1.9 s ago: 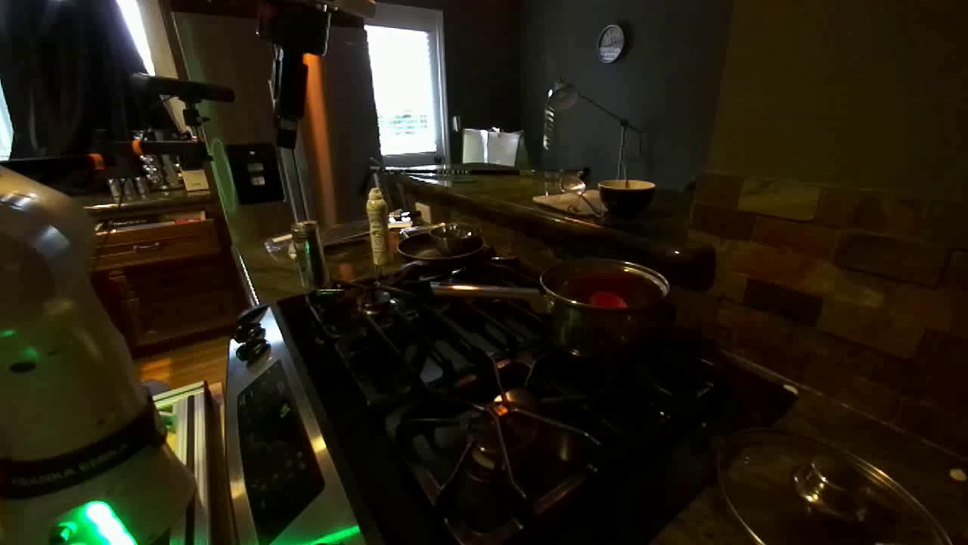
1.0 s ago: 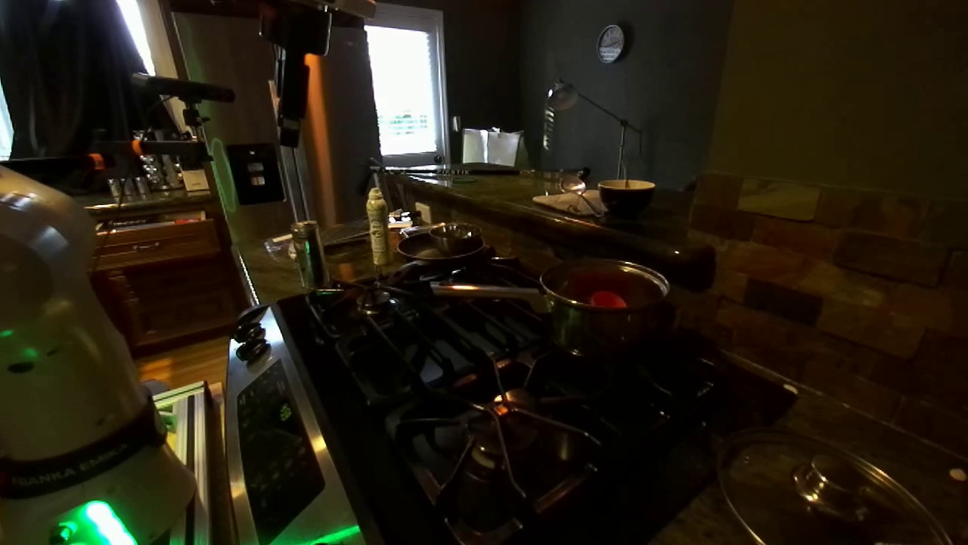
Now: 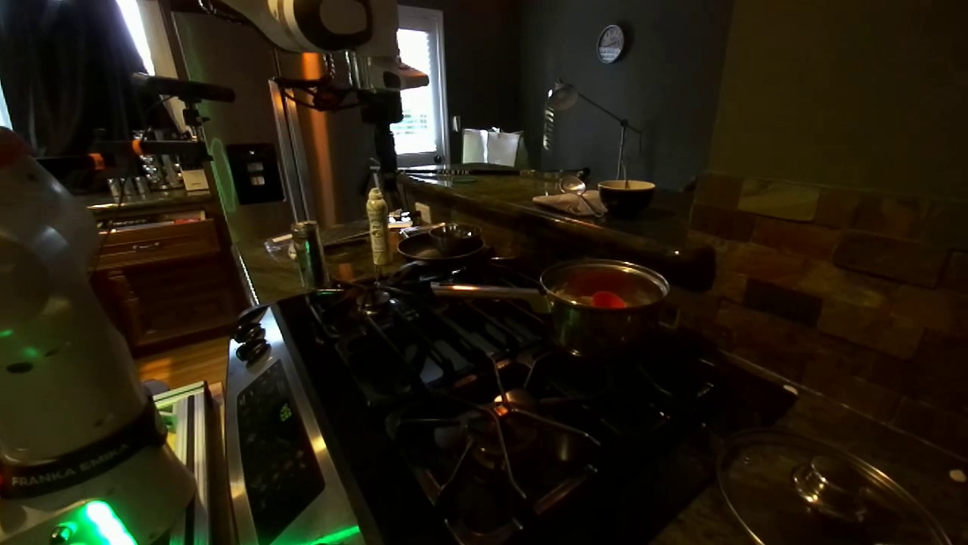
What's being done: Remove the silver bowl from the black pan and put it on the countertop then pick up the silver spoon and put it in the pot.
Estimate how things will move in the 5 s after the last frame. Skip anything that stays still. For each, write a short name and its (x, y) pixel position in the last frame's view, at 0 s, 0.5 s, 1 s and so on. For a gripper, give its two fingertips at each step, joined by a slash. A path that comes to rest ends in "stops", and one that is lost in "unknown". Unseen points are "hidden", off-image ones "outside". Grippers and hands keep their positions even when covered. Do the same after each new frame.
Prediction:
silver bowl: (451, 238) (451, 238) (451, 238) (451, 238) (451, 238) (451, 238) (451, 239) (448, 208) (445, 173) (470, 159) (505, 154)
gripper: (393, 190)/(389, 177) (397, 186)/(393, 172) (399, 191)/(396, 176) (408, 208)/(406, 192) (431, 242)/(432, 226) (441, 249)/(445, 234) (444, 250)/(446, 244) (441, 229)/(442, 228) (436, 180)/(436, 179) (442, 178)/(442, 177) (492, 164)/(493, 163)

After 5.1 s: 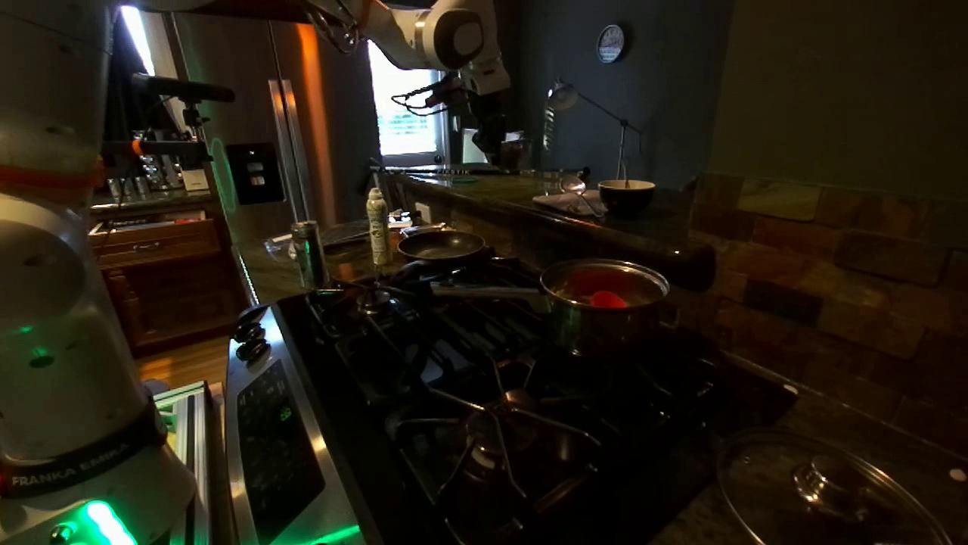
silver bowl: (510, 153) (512, 170) (516, 177) (521, 180) stops
gripper: (499, 164)/(499, 164) (504, 178)/(504, 178) (500, 176)/(500, 176) (503, 179)/(504, 178) (508, 187)/(509, 187) (503, 190)/(512, 186) (506, 163)/(529, 150) (556, 142)/(584, 122) (564, 155)/(591, 138) (572, 163)/(586, 150) (528, 158)/(547, 148)

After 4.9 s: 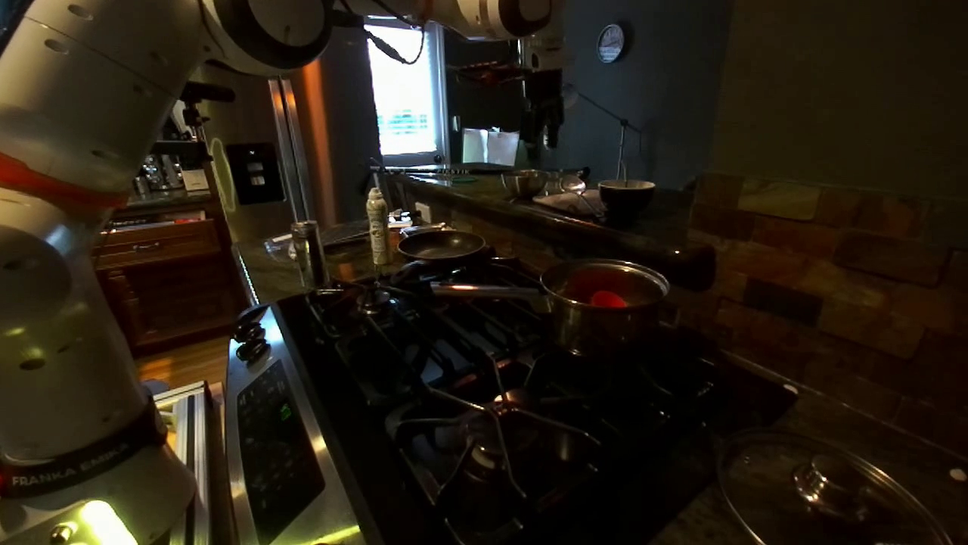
black bowl with white interior: (626, 197) (626, 197) (626, 197) (626, 197) (626, 197) (626, 197) (628, 197) (634, 197) (642, 195) stops
gripper: (535, 159)/(553, 148) (517, 156)/(543, 148) (533, 170)/(565, 159) (556, 187)/(592, 175) (550, 191)/(586, 181) (549, 190)/(586, 180) (556, 205)/(594, 197) (561, 207)/(599, 202) (551, 212)/(589, 210) (544, 210)/(581, 209) (534, 194)/(571, 193)

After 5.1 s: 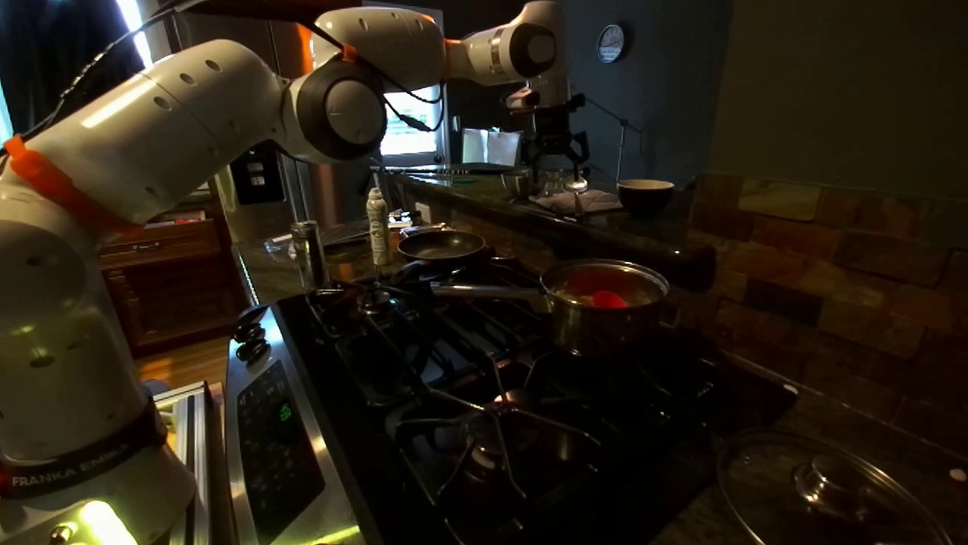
silver spoon: (578, 192) (578, 192) (578, 192) (578, 192) (578, 192) (577, 193) (570, 194) (563, 194) stops
gripper: (540, 182)/(577, 180) (552, 186)/(586, 181) (559, 204)/(588, 201) (555, 201)/(590, 197) (548, 194)/(584, 190) (555, 200)/(590, 192) (545, 206)/(580, 199) (539, 201)/(574, 194) (549, 189)/(587, 183) (546, 198)/(575, 195) (545, 204)/(570, 202)

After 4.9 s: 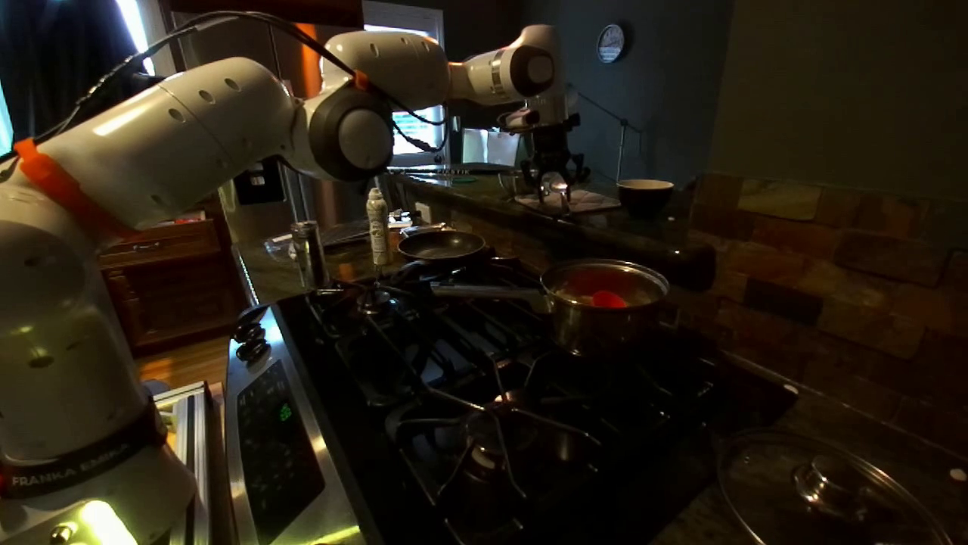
silver spoon: (558, 192) (560, 192) (563, 192) (563, 192) (563, 192) (563, 191) (567, 189) (570, 175) (573, 161) (573, 139) (566, 112)
gripper: (545, 203)/(570, 201) (547, 204)/(573, 202) (542, 201)/(579, 198) (545, 200)/(581, 198) (550, 206)/(575, 206) (555, 206)/(568, 206) (558, 206)/(565, 206) (559, 189)/(565, 189) (560, 163)/(567, 163) (563, 145)/(570, 146) (555, 114)/(562, 115)

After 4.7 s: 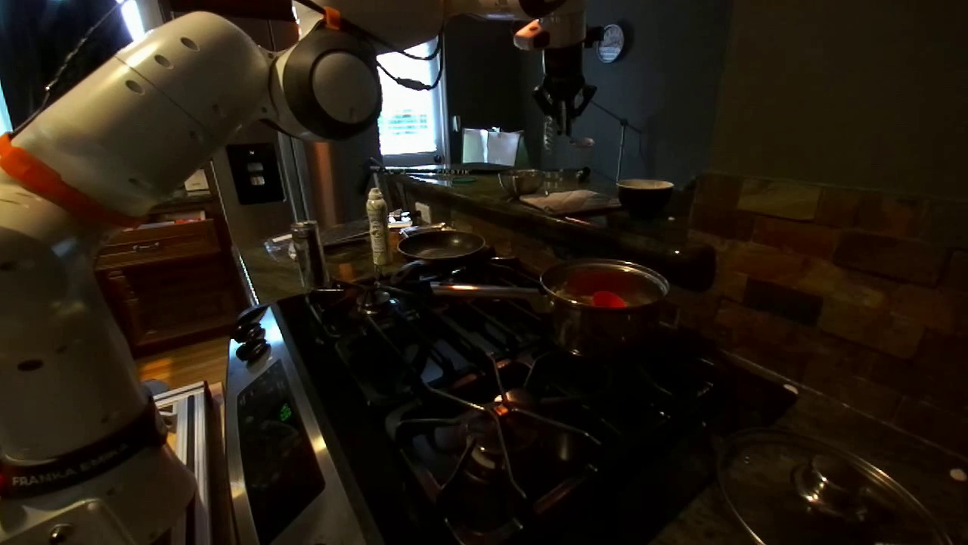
silver spoon: (573, 132) (562, 102) (556, 86) (560, 86) (567, 85) (571, 78) (561, 71) (526, 86) (520, 90) (507, 89) (493, 88)
gripper: (563, 135)/(570, 135) (551, 103)/(558, 103) (543, 86)/(550, 86) (553, 84)/(560, 84) (557, 86)/(563, 86) (572, 74)/(578, 72) (549, 66)/(556, 66) (520, 75)/(527, 76) (517, 77)/(524, 78) (517, 76)/(524, 78) (498, 88)/(505, 90)

